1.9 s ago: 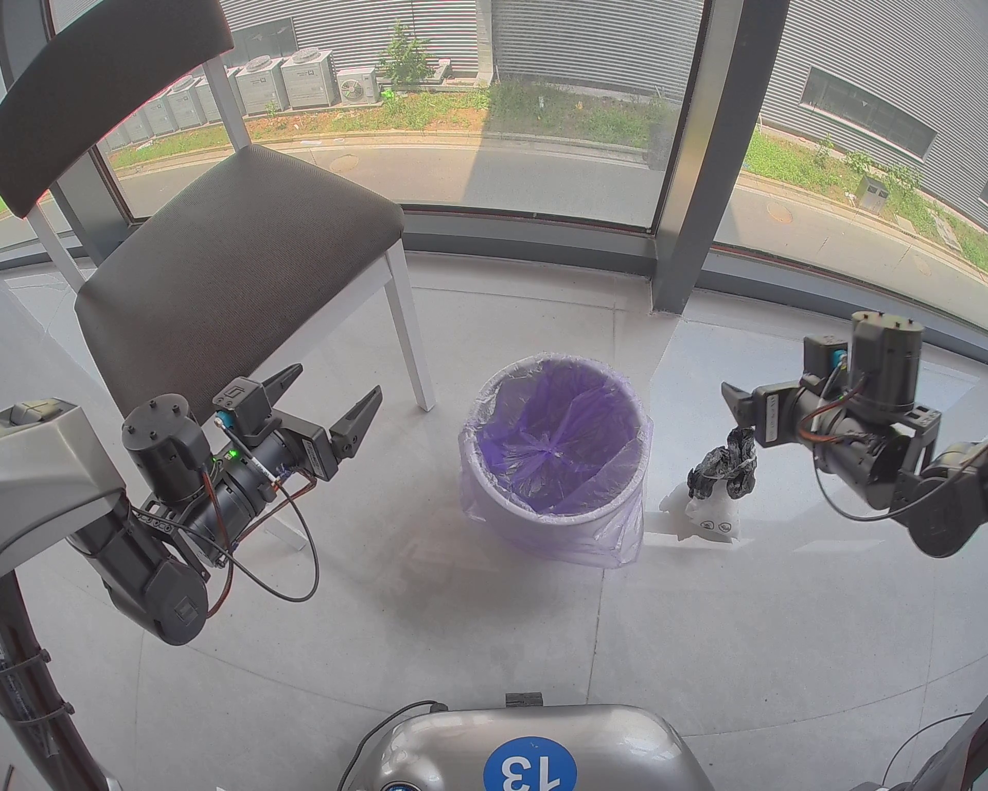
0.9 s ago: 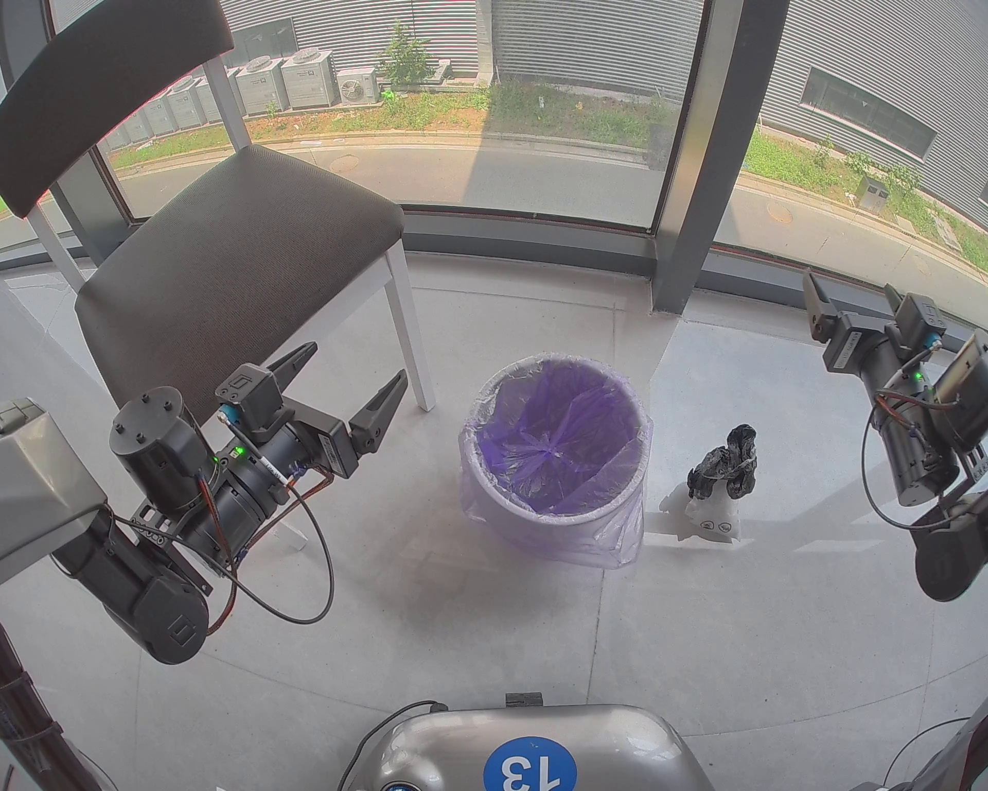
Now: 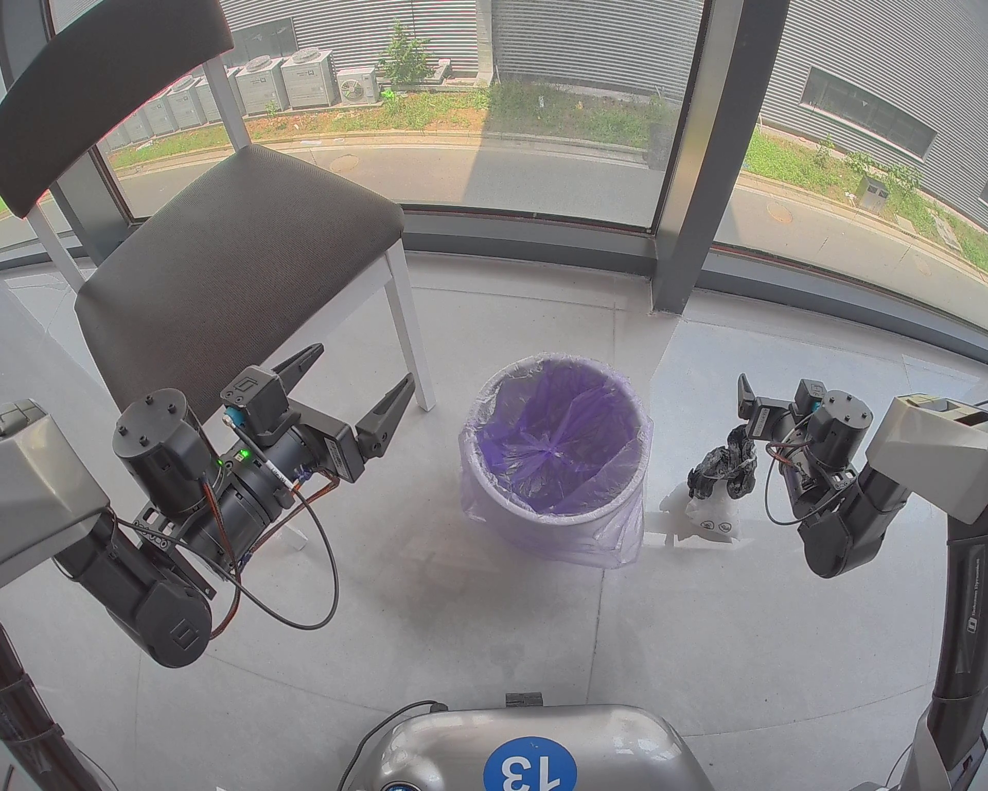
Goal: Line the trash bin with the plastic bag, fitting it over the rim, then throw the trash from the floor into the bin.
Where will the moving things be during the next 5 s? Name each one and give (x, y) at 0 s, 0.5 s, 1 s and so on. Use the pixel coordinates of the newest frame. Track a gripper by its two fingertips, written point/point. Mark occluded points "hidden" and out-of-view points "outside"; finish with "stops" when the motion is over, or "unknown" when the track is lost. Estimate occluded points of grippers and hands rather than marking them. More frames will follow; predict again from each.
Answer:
black and white crumpled plastic bag: (719, 484) (719, 484) (719, 484) (720, 485) (720, 486) (721, 488) (727, 490) (729, 490) (730, 488) (733, 480) (737, 445)
robot's left gripper: (326, 353)/(413, 387) (336, 369)/(422, 408) (344, 379)/(430, 421) (347, 384)/(433, 426) (351, 389)/(437, 434) (355, 394)/(440, 439) (356, 396)/(442, 442) (359, 401)/(444, 448) (356, 398)/(441, 448) (338, 385)/(426, 439) (322, 368)/(413, 420)
robot's right gripper: (743, 379)/(803, 390) (725, 412)/(782, 420) (731, 412)/(785, 425) (725, 430)/(775, 445) (717, 436)/(765, 456) (718, 447)/(765, 467) (734, 454)/(749, 461) (741, 458)/(743, 459) (742, 459)/(744, 460) (747, 445)/(749, 446) (738, 410)/(741, 410)

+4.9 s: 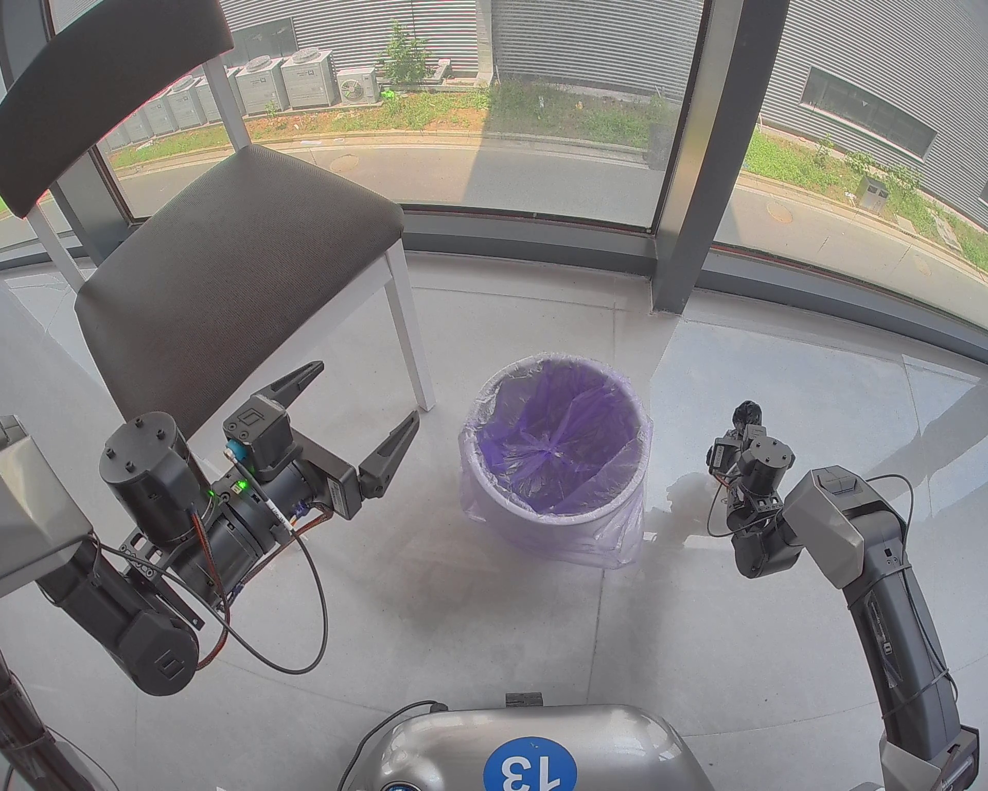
black and white crumpled plastic bag: (736, 454) (738, 408) (739, 361) (703, 325) (654, 305) (593, 323) (556, 357) (545, 389) (552, 412) (551, 435) (549, 446)
robot's left gripper: (324, 370)/(415, 422) (322, 368)/(413, 421) (321, 366)/(413, 420) (313, 357)/(407, 411) (308, 350)/(403, 404) (295, 333)/(394, 390) (292, 340)/(391, 397) stops
robot's right gripper: (741, 419)/(744, 419) (739, 374)/(742, 374) (745, 321)/(748, 321) (723, 265)/(727, 265) (643, 255)/(648, 254) (583, 277)/(589, 275) (542, 324)/(547, 323) (543, 348)/(548, 347) (548, 373)/(552, 372) (548, 399)/(552, 398) (527, 411)/(573, 402)

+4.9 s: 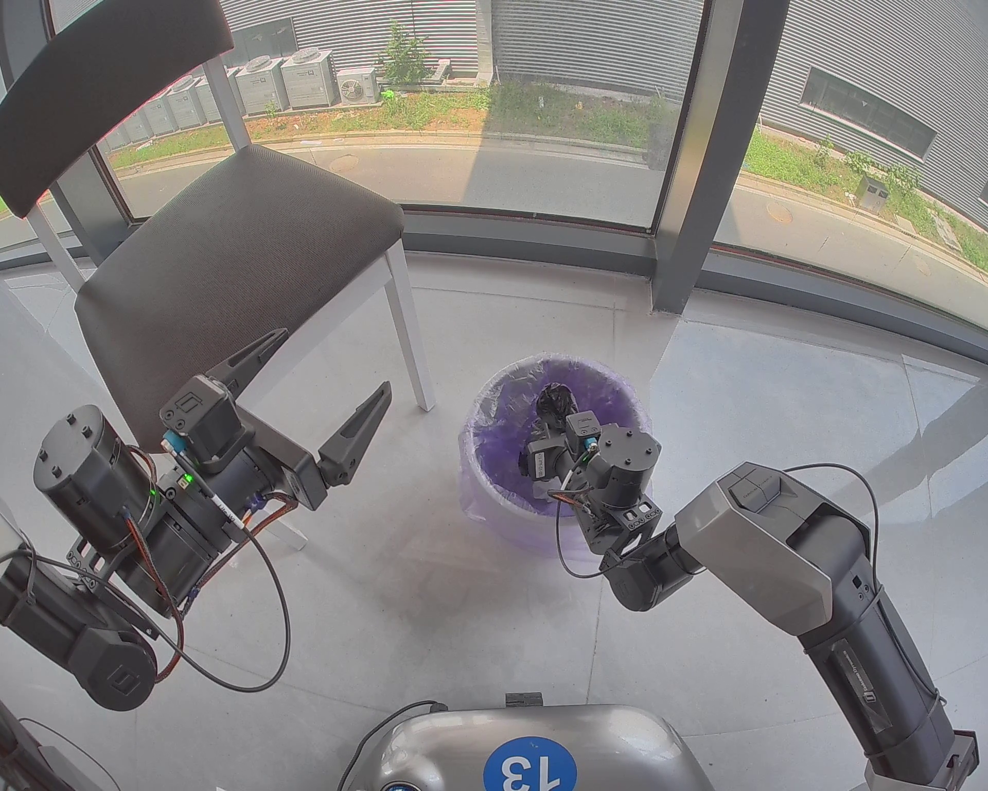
black and white crumpled plastic bag: (551, 445) (542, 448) (539, 454) (543, 466) (545, 473) stops
robot's left gripper: (289, 339)/(388, 396) (289, 340)/(388, 396) (289, 339)/(388, 396) (288, 338)/(387, 395) (310, 343)/(407, 399) (261, 196)/(360, 215) (162, 137)/(249, 131) (15, 107)/(88, 66) outside stops
robot's right gripper: (541, 408)/(561, 404) (515, 413)/(585, 399) (526, 381)/(598, 369) (540, 362)/(616, 349) (597, 364)/(673, 347) (723, 305)/(797, 301) (828, 192)/(899, 209) (971, 157)/outside outside stops

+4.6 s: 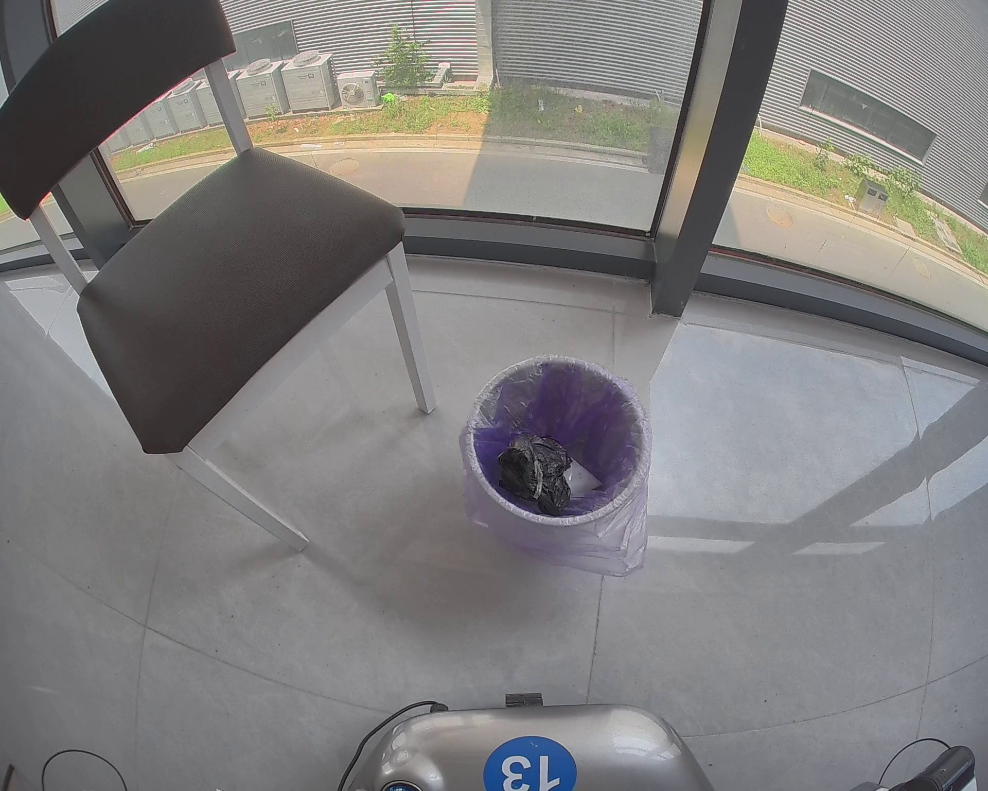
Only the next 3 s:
robot's left gripper: outside outside outside outside (47, 660)/(116, 695) (52, 664)/(122, 700) (52, 664)/(123, 700)
robot's right gripper: outside outside outside outside (936, 661)/outside (919, 679)/(973, 630) (931, 663)/(983, 627)

